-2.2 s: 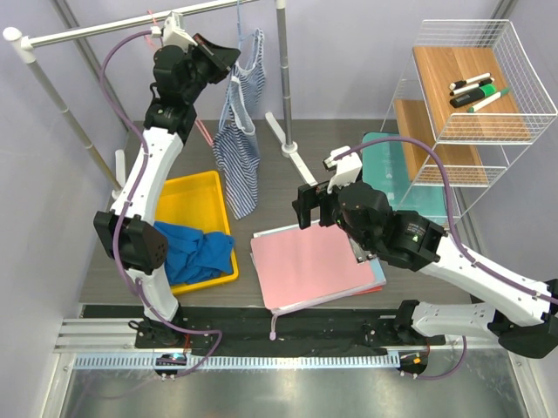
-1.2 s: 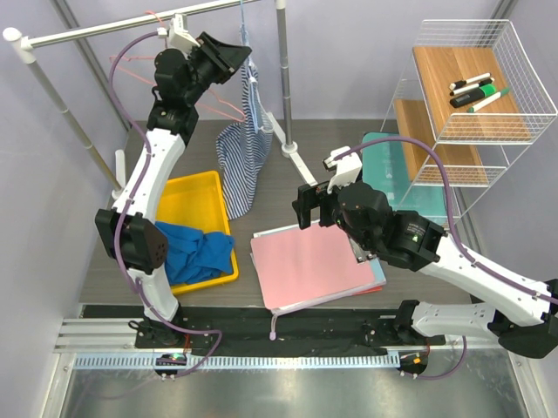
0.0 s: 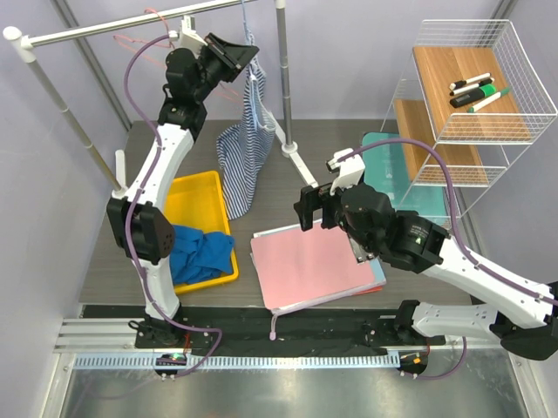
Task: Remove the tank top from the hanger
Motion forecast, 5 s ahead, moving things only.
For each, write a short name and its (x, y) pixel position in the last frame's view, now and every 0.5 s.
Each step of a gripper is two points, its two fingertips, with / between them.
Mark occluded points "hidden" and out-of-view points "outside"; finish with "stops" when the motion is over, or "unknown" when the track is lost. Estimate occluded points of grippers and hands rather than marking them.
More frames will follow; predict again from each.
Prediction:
blue and white striped tank top: (246, 139) (245, 132) (249, 136) (254, 142) (252, 163) (240, 179) (243, 182) (244, 184) stops
light blue wire hanger: (252, 70) (250, 68) (247, 87) (244, 109) (230, 141) (209, 171) (214, 178) (216, 181) (217, 182) stops
pink wire hanger: (175, 64) (173, 63) (176, 71) (179, 79) (170, 82) (173, 79) (175, 84) (172, 83) (176, 83) (173, 79) (176, 76)
robot's left gripper: (254, 49)/(256, 47) (254, 48)/(255, 48) (241, 49)/(242, 48) (246, 91)/(246, 90) (232, 125)/(232, 125) (211, 160)/(211, 160) (215, 167)/(215, 167) (217, 170)/(217, 170) (219, 172)/(219, 172) stops
robot's right gripper: (297, 204)/(331, 192) (298, 204)/(332, 192) (299, 206)/(333, 193) (297, 206)/(330, 189) (278, 149)/(318, 139) (259, 131)/(294, 120) (257, 110)/(285, 102) (252, 107)/(275, 100) (260, 98)/(263, 97) (264, 103)/(272, 101) (263, 100)/(280, 95)

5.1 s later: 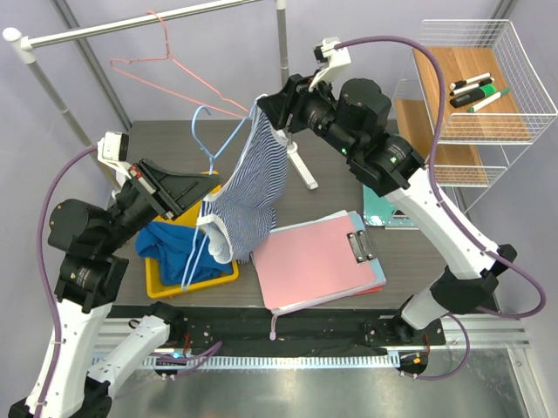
blue and white striped tank top: (245, 189) (245, 189) (244, 189) (244, 196) (243, 212) (247, 230) (248, 232) (247, 234) (248, 236) (250, 239) (262, 242)
light blue wire hanger: (218, 185) (218, 185) (218, 185) (219, 183) (220, 177) (230, 174) (234, 178) (236, 182) (238, 188) (243, 199) (268, 205)
robot's left gripper: (220, 175)/(220, 175) (220, 175)/(220, 175) (221, 175)/(221, 175) (220, 176)/(220, 176) (220, 169)/(220, 169) (232, 161)/(232, 161) (240, 163)/(240, 162) (241, 169)/(242, 168) (244, 173)/(244, 173) (234, 183)/(239, 183) (219, 195)/(225, 204)
robot's right gripper: (260, 101)/(275, 96) (255, 110)/(269, 106) (264, 106)/(269, 104) (267, 98)/(267, 98) (266, 125)/(281, 121) (274, 148)/(296, 135) (226, 166)/(246, 142) (228, 148)/(245, 132) (226, 144)/(229, 142) (233, 156)/(234, 155) (273, 161)/(274, 160)

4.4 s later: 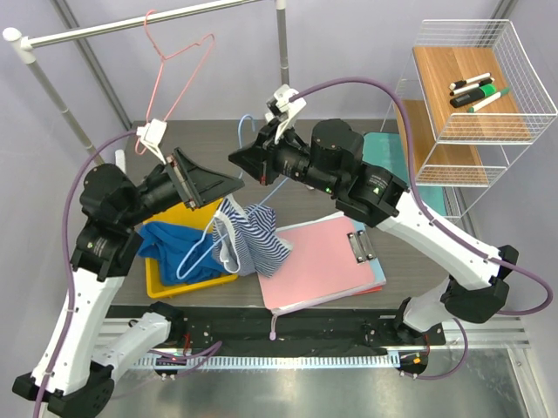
blue and white striped tank top: (249, 239) (260, 241) (285, 248) (284, 250) (284, 251) (263, 248) (234, 243) (200, 217) (173, 203) (191, 223) (202, 240)
light blue wire hanger: (241, 199) (266, 205) (291, 211) (292, 212) (290, 216) (296, 214) (292, 181) (308, 177) (314, 181) (316, 184) (317, 190)
robot's left gripper: (238, 183)/(242, 181) (213, 192)/(219, 201) (258, 213)/(255, 230) (271, 233)/(265, 257) (273, 237)/(273, 241) (242, 207)/(242, 207) (221, 203)/(221, 203) (171, 161)/(172, 161) (114, 119)/(115, 119) (168, 171)/(168, 171) (159, 209)/(160, 209)
robot's right gripper: (232, 154)/(234, 154) (265, 161)/(266, 160) (297, 161)/(298, 160) (296, 162)/(297, 161) (293, 166)/(294, 165) (302, 172)/(303, 172) (308, 131)/(309, 131) (344, 125)/(345, 125) (330, 140)/(332, 140) (331, 145)/(332, 145) (333, 150)/(335, 150)

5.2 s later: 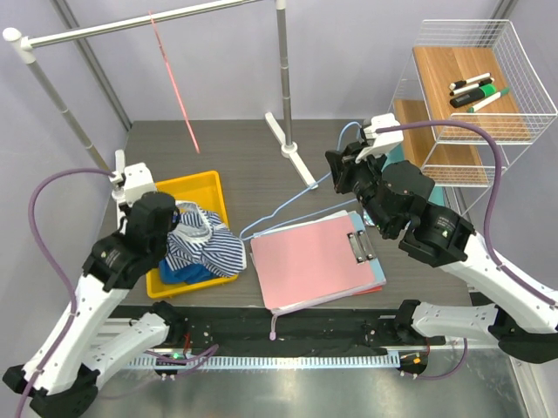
blue and white striped tank top: (202, 241) (184, 245) (183, 247) (186, 247) (183, 247) stops
light blue wire hanger: (316, 191) (313, 195) (308, 202) (301, 217) (296, 229) (295, 233) (296, 227) (296, 221) (298, 211) (271, 181) (233, 134)
robot's left gripper: (149, 209)/(150, 208) (109, 206)/(110, 205) (162, 224)/(162, 224) (190, 222)/(191, 222) (162, 215)/(188, 197) (245, 218)/(260, 225) (265, 249)/(283, 262) (244, 244)/(262, 255) (259, 256)/(260, 257) (239, 228)/(239, 228) (213, 191)/(214, 191)
robot's right gripper: (330, 151)/(332, 151) (326, 154)/(327, 154) (321, 162)/(322, 162) (308, 176)/(309, 176) (295, 190)/(296, 190) (290, 196)/(291, 195) (292, 183)/(294, 182) (295, 178)/(296, 177) (296, 171)/(298, 170) (289, 175)/(323, 160) (320, 168)/(357, 158)

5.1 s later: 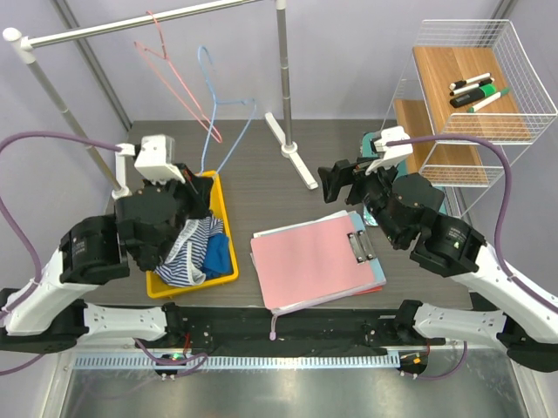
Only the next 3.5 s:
light blue wire hanger: (224, 122) (211, 78) (219, 59) (218, 60) (206, 61) (221, 66) (217, 63) (216, 72)
robot's left gripper: (210, 178)/(211, 178) (206, 98)/(207, 98) (219, 87)/(220, 87) (225, 116)/(226, 116) (208, 127)/(241, 119) (238, 190)/(260, 198) (255, 258)/(262, 267) (252, 267)/(248, 280)
robot's right gripper: (321, 168)/(358, 158) (323, 171)/(359, 162) (319, 177)/(353, 168) (322, 186)/(354, 177) (308, 202)/(338, 190) (294, 239)/(318, 227) (308, 268)/(323, 262) (316, 259)/(329, 257)

